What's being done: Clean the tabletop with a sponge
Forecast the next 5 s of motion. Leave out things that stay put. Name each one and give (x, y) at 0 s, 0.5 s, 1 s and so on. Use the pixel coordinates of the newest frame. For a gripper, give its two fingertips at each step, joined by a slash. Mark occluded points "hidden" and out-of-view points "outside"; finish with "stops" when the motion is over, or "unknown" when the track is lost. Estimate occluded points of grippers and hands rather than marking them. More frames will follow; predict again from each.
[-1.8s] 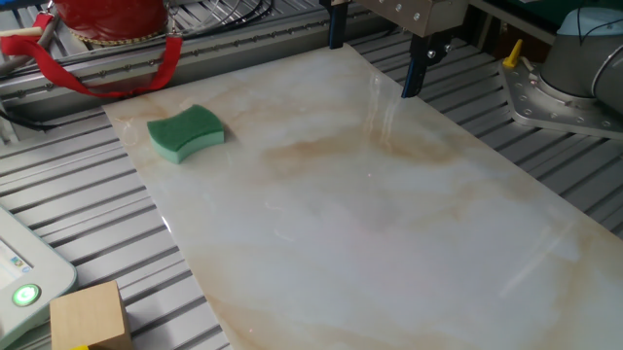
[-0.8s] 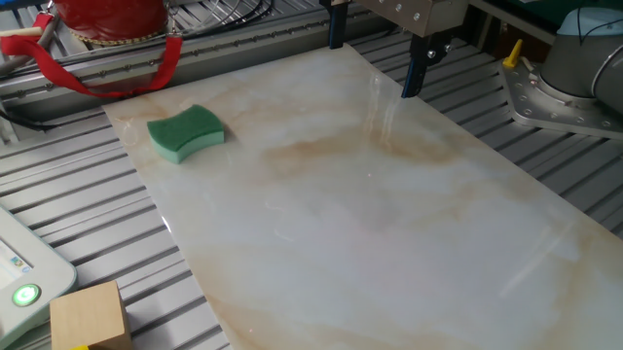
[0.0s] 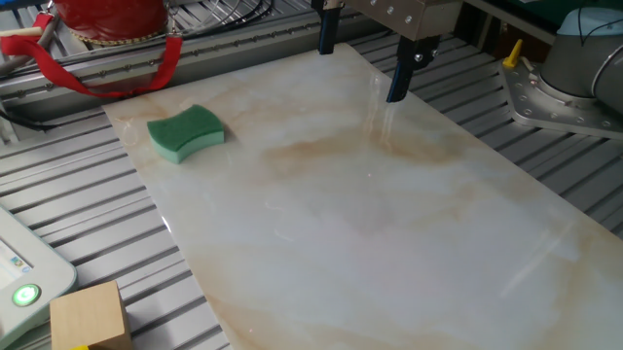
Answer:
gripper: (362, 68)/(357, 65) (358, 70)/(353, 67) (358, 70)/(353, 67) (358, 70)/(353, 67) (360, 70)/(355, 67) (366, 71)/(362, 68) (370, 71)/(365, 68) (371, 73)/(366, 70) (378, 71)/(373, 68) (374, 77)/(369, 74) (348, 76)/(343, 73)

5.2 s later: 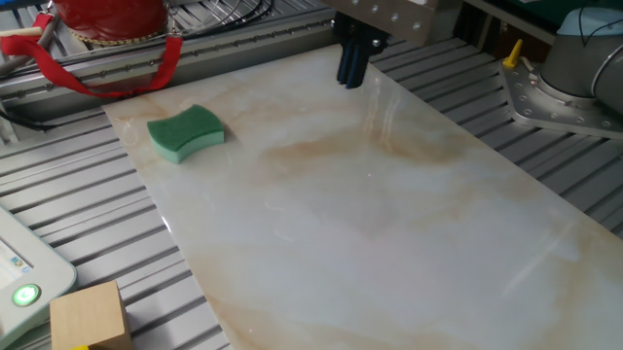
gripper: (352, 78)/(347, 75) (367, 82)/(361, 79) (360, 92)/(355, 90) (295, 136)/(290, 133) (249, 136)/(245, 133) (250, 135)/(246, 133) (261, 139)/(257, 136) (268, 140)/(265, 138) (269, 140)/(265, 138) (261, 136)/(257, 133) (214, 129)/(211, 126)

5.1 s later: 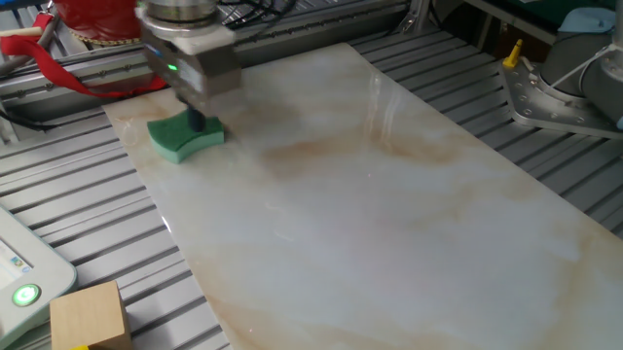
gripper: (198, 124)/(195, 121) (184, 107)/(174, 97) (192, 116)/(167, 96) (199, 127)/(163, 102) (197, 134)/(163, 109) (199, 138)/(168, 111) (201, 138)/(171, 111) (198, 135)/(176, 114) (198, 137)/(175, 117) (195, 138)/(175, 122) (188, 132)/(180, 125)

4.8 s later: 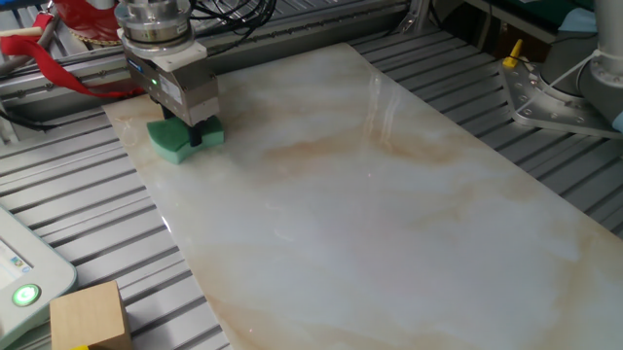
green sponge: (186, 133) (183, 132) (185, 129) (197, 124) (223, 128) (242, 139) (257, 149) (264, 154) (265, 156) (266, 160) (269, 162)
gripper: (193, 136)/(177, 123) (184, 128)/(181, 126) (186, 125)/(183, 123) (196, 118)/(194, 116) (224, 124)/(221, 122) (247, 137)/(244, 134) (257, 144)/(255, 141) (266, 147)/(263, 144) (266, 151)/(264, 148) (268, 152)/(265, 150) (270, 158)/(268, 155)

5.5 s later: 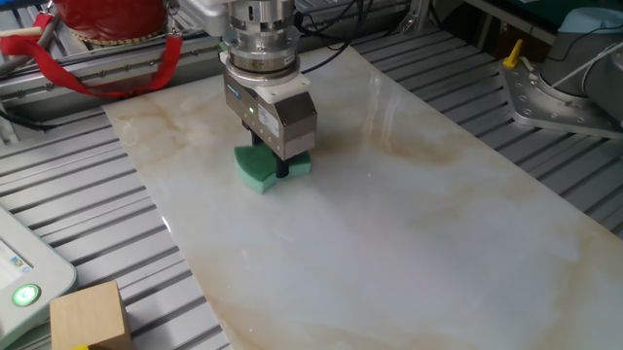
green sponge: (272, 164) (275, 169) (276, 175) (277, 178) (278, 181) (279, 185) (283, 192) (289, 202) (294, 210) stops
gripper: (274, 159)/(271, 156) (277, 163)/(274, 161) (278, 172)/(275, 169) (279, 175)/(276, 172) (279, 178)/(277, 176) (280, 183)/(278, 180) (284, 188)/(282, 185) (290, 198)/(287, 195) (295, 206)/(292, 203) stops

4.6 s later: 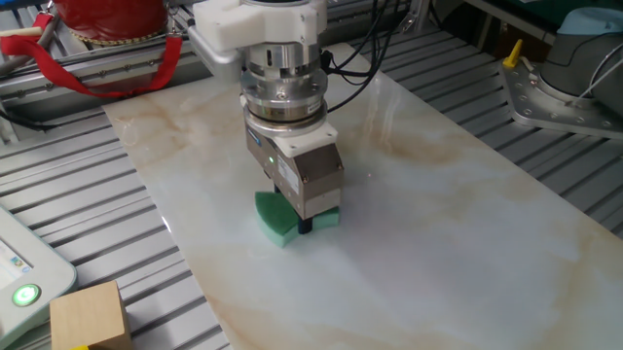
green sponge: (297, 215) (293, 214) (283, 211) (271, 206) (268, 206) (272, 211) (280, 222) (290, 236) (304, 254) (319, 270) (324, 276)
gripper: (297, 211)/(295, 207) (293, 208)/(290, 205) (277, 203)/(274, 200) (263, 198)/(259, 195) (265, 201)/(261, 197) (267, 205)/(264, 202) (276, 219)/(273, 216) (285, 228)/(282, 224) (307, 253)/(303, 249) (323, 268)/(319, 264) (313, 256)/(309, 251)

